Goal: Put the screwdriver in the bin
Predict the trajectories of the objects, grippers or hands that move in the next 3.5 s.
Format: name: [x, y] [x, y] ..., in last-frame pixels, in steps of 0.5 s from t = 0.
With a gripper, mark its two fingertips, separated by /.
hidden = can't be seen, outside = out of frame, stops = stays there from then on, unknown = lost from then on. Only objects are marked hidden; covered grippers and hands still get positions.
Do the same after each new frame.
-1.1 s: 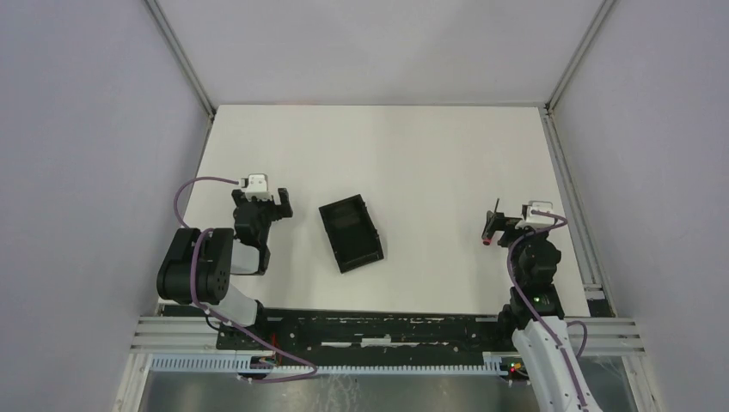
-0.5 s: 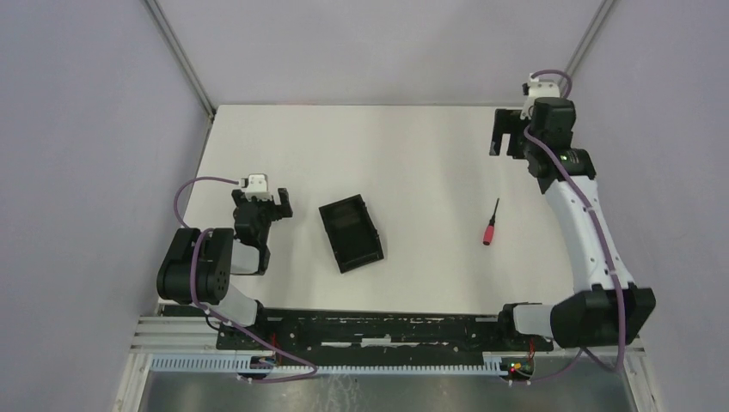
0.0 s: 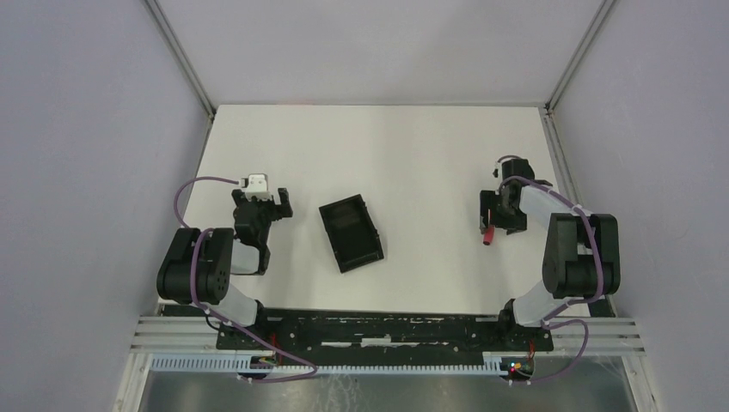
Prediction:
red-handled screwdriver: [491, 224] [499, 196] [425, 188] [347, 214] [353, 233] [354, 239] stops
right gripper: [483, 231]/[508, 232] [495, 198]/[505, 198] [421, 194]/[431, 192] [345, 219]/[352, 214] [340, 229]/[353, 225] [346, 221]/[372, 219] [422, 221]/[456, 213] [453, 237]/[505, 228]

